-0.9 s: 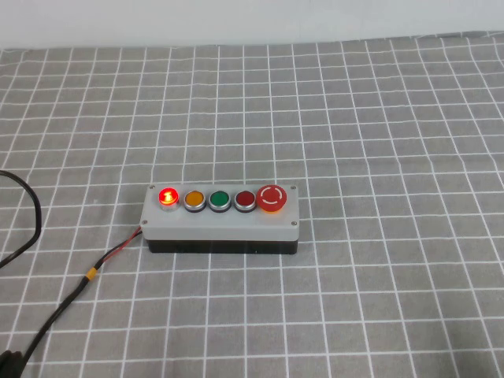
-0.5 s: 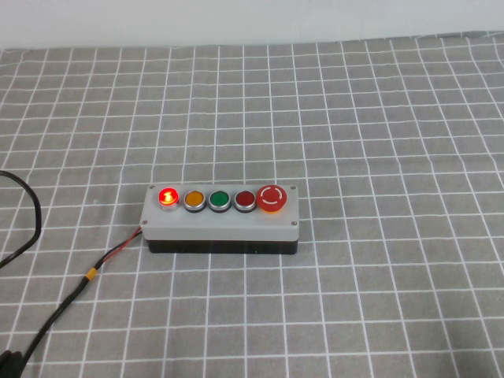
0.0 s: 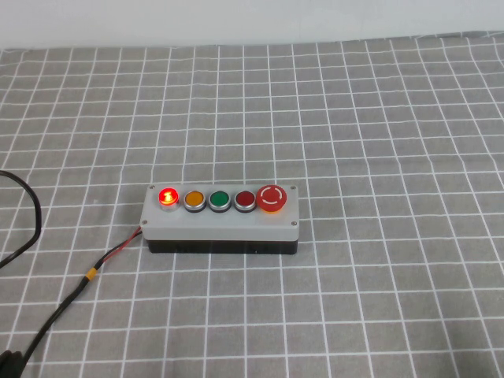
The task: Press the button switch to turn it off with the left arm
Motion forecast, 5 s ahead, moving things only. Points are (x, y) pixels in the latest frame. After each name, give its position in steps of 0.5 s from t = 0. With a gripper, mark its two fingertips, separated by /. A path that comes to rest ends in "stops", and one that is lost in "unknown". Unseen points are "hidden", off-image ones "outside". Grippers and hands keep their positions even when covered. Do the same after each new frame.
robot's left gripper: (16, 365)/(16, 365) (12, 360)/(12, 360) outside outside outside outside outside (25, 138)/(25, 138) (109, 165)/(109, 165) (159, 167)/(159, 167) (170, 193)/(170, 193)

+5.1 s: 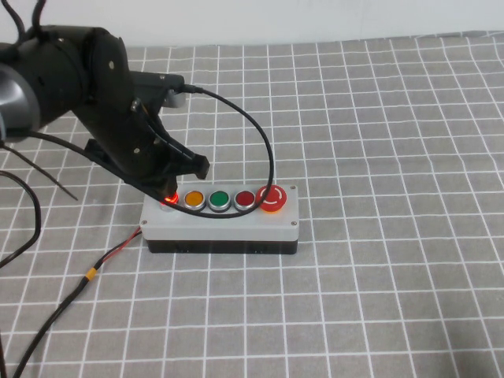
robot's left gripper: (172, 193)/(172, 193) (176, 194)/(176, 194) (151, 130)/(151, 130) (56, 41)/(56, 41) outside outside outside outside outside (3, 314)/(3, 314) (17, 355)/(17, 355)

